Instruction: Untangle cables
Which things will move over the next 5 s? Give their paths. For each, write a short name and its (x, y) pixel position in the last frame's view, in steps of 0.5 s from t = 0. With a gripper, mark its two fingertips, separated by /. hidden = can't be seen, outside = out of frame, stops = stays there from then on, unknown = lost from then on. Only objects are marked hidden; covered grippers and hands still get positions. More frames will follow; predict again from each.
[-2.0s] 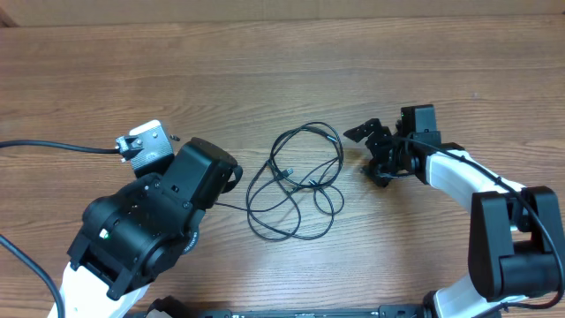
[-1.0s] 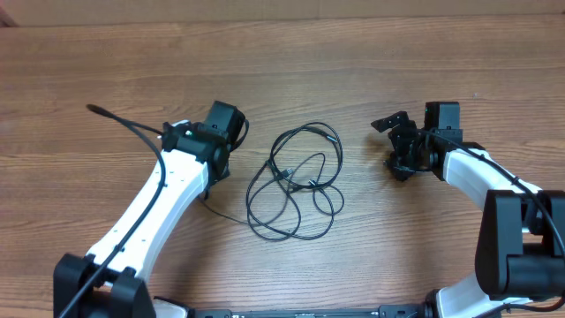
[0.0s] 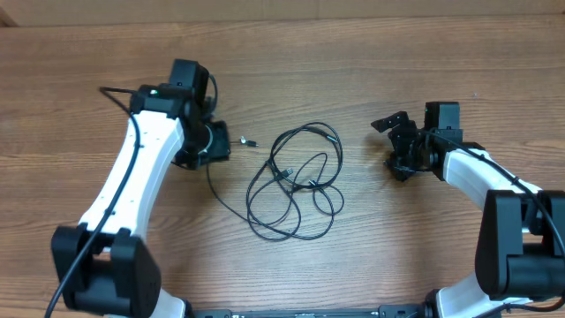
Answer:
robot's left gripper: (216, 162)/(231, 159) (296, 170)/(308, 177) (324, 194)/(330, 199) (323, 203)/(332, 210) (326, 201)/(336, 210) (325, 211)/(335, 219) (329, 220)/(341, 228) (333, 223)/(347, 231) (339, 228)/(354, 237) (340, 231)/(353, 238) (348, 236)/(348, 236)

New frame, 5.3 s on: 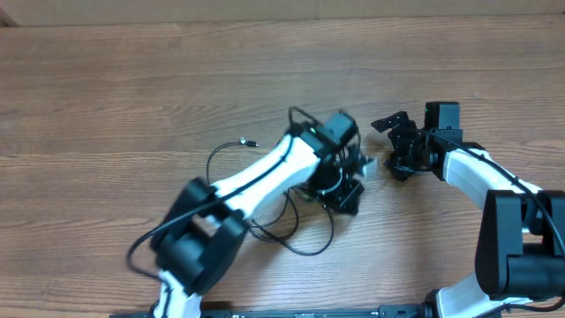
long thick black cable: (302, 189) (302, 192) (301, 195) (297, 200) (290, 204) (291, 207) (291, 206) (291, 206) (290, 206) (286, 206) (284, 208)
short thin black cable: (275, 183) (277, 174) (280, 165) (262, 153) (234, 152) (237, 179) (234, 189) (237, 193) (229, 184) (200, 181) (196, 188)
robot's left gripper: (357, 210)/(357, 210) (367, 159)/(367, 159) (343, 141)/(344, 141) (287, 120)/(287, 121) (205, 109)/(205, 109) (216, 128)/(216, 128) (229, 154)/(229, 154) (246, 166)/(247, 166) (223, 143)/(224, 142) (143, 184)/(143, 184) (136, 192)/(136, 192)

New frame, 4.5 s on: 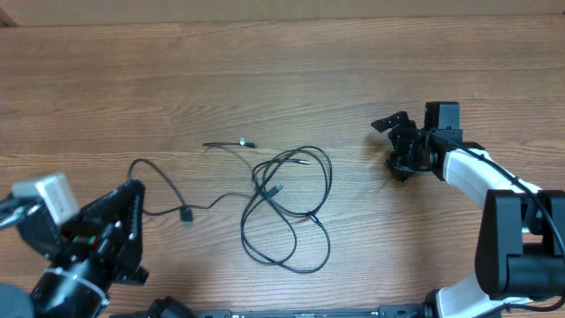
robot's left gripper: (143, 184)/(143, 184) (136, 192)/(136, 192) (135, 192)/(135, 192) (138, 189)/(139, 189) (140, 189)/(141, 189) (145, 187)/(146, 187) stops
robot's right gripper: (375, 129)/(388, 163) (374, 132)/(388, 166) (355, 163)/(371, 197) (349, 170)/(366, 203) (331, 203)/(347, 222) (295, 218)/(308, 237) (287, 213)/(299, 234) (250, 210)/(264, 230) (234, 218)/(249, 237) (228, 212)/(237, 226) (233, 217)/(233, 217)

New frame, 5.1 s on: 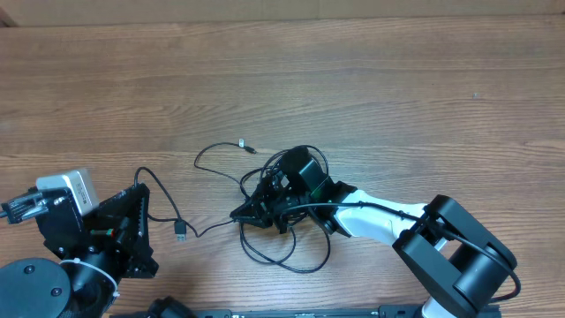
long thick black cable: (284, 208) (282, 209) (283, 205) (287, 203) (296, 205) stops
short thin black cable: (199, 189) (207, 193) (228, 186) (259, 185) (301, 184) (321, 150) (321, 122) (351, 115) (345, 144) (317, 152) (306, 148)
robot's left gripper: (147, 187)/(148, 187) (162, 183)/(162, 183) (170, 176)/(170, 176) (221, 162)/(221, 162) (281, 166)/(281, 166) (292, 176)/(295, 177) (288, 175)/(291, 176) (288, 175)/(290, 176) (284, 158)/(284, 158) (270, 147)/(299, 155) (299, 125)/(320, 146)
robot's right gripper: (233, 217)/(233, 217) (226, 207)/(226, 207) (262, 190)/(262, 190) (299, 181)/(299, 181) (331, 157)/(331, 157) (335, 104)/(335, 104) (342, 66)/(342, 66) (400, 38)/(400, 38) (339, 103)/(339, 103) (313, 105)/(313, 105) (310, 110)/(310, 110)

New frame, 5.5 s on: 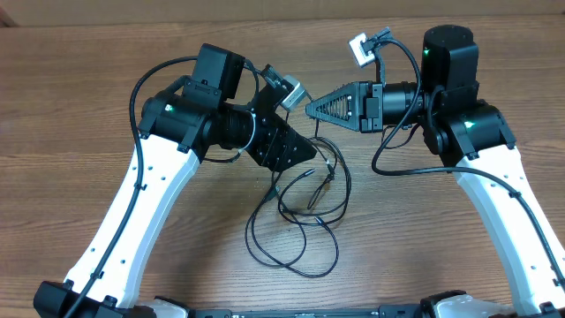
short thin black cable: (309, 148) (309, 148) (309, 147) (307, 145) (306, 151) (311, 147) (333, 149) (318, 153) (301, 135) (207, 79) (159, 101)
robot's left gripper: (293, 136)/(313, 153) (283, 117)/(316, 142) (297, 103)/(328, 138) (289, 98)/(323, 131) (286, 99)/(322, 133) (286, 88)/(325, 121) (304, 90)/(334, 120) (317, 113)/(317, 113) (288, 87)/(288, 87) (154, 21)/(154, 21) (104, 83)/(105, 83)
robot's right gripper: (310, 110)/(310, 110) (310, 110)/(310, 110) (310, 105)/(310, 105) (310, 107)/(310, 107) (310, 108)/(310, 108) (311, 106)/(311, 106) (313, 104)/(313, 104) (312, 108)/(312, 108) (318, 108)/(313, 104) (344, 83)/(357, 96) (357, 72)/(382, 89)

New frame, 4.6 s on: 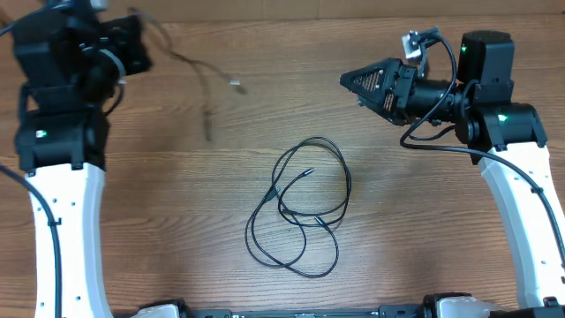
short thin black cable: (192, 71) (154, 106) (134, 125) (124, 134) (123, 134) (123, 134) (123, 134) (120, 134) (116, 134) stops
robot's left gripper: (134, 24)/(135, 24) (108, 96)/(108, 96) (101, 163)/(101, 163) (71, 192)/(83, 164) (77, 140)/(88, 123) (163, 97)/(163, 97) (156, 125)/(157, 125) (114, 140)/(114, 140) (125, 115)/(126, 115) (155, 117)/(155, 117) (127, 131)/(129, 130)
robot's right gripper: (345, 82)/(361, 97) (357, 71)/(383, 88) stops

